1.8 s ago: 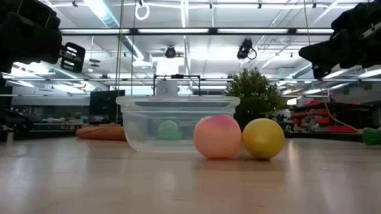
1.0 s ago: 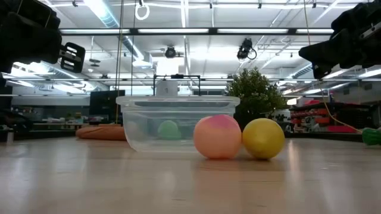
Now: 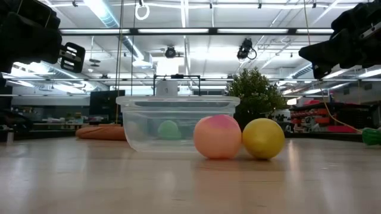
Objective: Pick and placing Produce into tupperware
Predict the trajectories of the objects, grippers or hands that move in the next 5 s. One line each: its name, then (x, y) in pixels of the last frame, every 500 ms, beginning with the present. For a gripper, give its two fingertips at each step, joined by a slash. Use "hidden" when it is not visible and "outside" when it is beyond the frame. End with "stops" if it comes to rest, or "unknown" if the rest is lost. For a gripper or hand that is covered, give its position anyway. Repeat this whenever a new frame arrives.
robot's left gripper: (58, 38)/(53, 36) (57, 38)/(54, 36) (57, 38)/(53, 36) (58, 38)/(53, 36) (58, 37)/(53, 35) (61, 39)/(58, 37) (83, 19)/(81, 17) outside outside outside outside
robot's right gripper: (300, 53)/(300, 53) (300, 53)/(300, 53) (300, 53)/(300, 53) (300, 53)/(300, 53) (300, 53)/(300, 53) (300, 53)/(300, 53) (300, 46)/(300, 46) (307, 5)/(307, 5) (300, 14)/(300, 14) (302, 10)/(302, 10) outside

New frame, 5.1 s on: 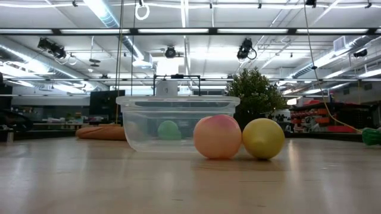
robot's left gripper: outside outside (132, 36)/(136, 31) (125, 73)/(136, 69) (132, 76)/(142, 73) (128, 106)/(143, 103) (122, 106)/(140, 105) (122, 109)/(141, 106) (121, 121)/(140, 118) (120, 129)/(139, 129) (123, 131)/(140, 131)

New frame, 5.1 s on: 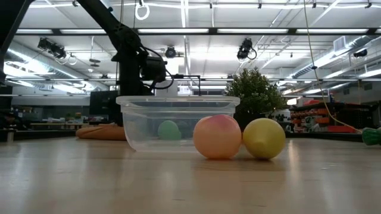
yellow lemon: (130, 130) (130, 130) (130, 130) (138, 100) (147, 62) (177, 30) (197, 106) (199, 126) (198, 131) stops
yellow lemon: (263, 139) (263, 139) (263, 139) (263, 139) (263, 139) (263, 139) (263, 139) (267, 139) (271, 139) (280, 139) (291, 139)
robot's left gripper: (125, 131)/(142, 131) (127, 131)/(142, 131) (127, 131)/(138, 131) (130, 113)/(141, 112) (142, 71)/(152, 61) (176, 40)/(183, 21) (189, 57)/(198, 35) (189, 65)/(196, 48) (190, 65)/(196, 49) (190, 65)/(196, 49) (194, 61)/(199, 44)

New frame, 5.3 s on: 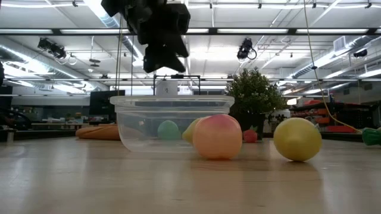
yellow lemon: (297, 139) (307, 140) (323, 140) (351, 142) (368, 143) hidden hidden hidden hidden hidden hidden
robot's left gripper: (182, 70)/(185, 56) outside outside outside outside (125, 21)/(124, 20) (120, 19)/(119, 18) (118, 20)/(118, 19) (118, 20)/(117, 18) stops
robot's right gripper: outside outside outside outside outside/(254, 4) (265, 10)/(268, 17) (310, 7)/(313, 19) outside outside outside outside

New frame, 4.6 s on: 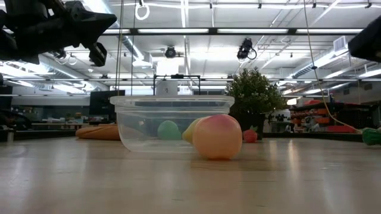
yellow lemon: hidden hidden hidden hidden hidden (275, 54) (205, 44) (183, 44) (179, 53) (180, 69) (182, 85)
robot's left gripper: (116, 18)/(115, 17) (117, 20)/(115, 18) (117, 22)/(116, 21) (117, 22)/(116, 21) (117, 22)/(116, 21) (114, 18)/(113, 16) (106, 6)/(105, 5) (102, 5)/(101, 3) (102, 6)/(101, 5) stops
robot's right gripper: outside outside outside outside outside (273, 62)/(267, 69) (205, 50)/(203, 54) (183, 48)/(183, 55) (178, 56)/(179, 64) (175, 73)/(177, 79) (181, 90)/(183, 95)

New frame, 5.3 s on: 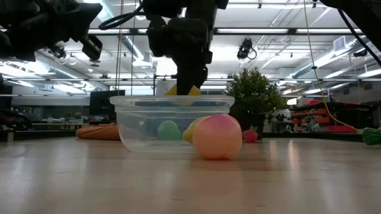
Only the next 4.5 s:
yellow lemon: (183, 95) (183, 102) (182, 109) (184, 117) (188, 126) (190, 131) (193, 131) (198, 131) stops
robot's right gripper: (181, 99)/(184, 104) (184, 116)/(187, 120) (182, 120)/(185, 124) (179, 120)/(182, 123) (192, 139)/(195, 141) (187, 138)/(192, 140) (193, 122)/(198, 126) (212, 67)/(215, 76) (288, 54)/(286, 65) (375, 70)/(364, 78)

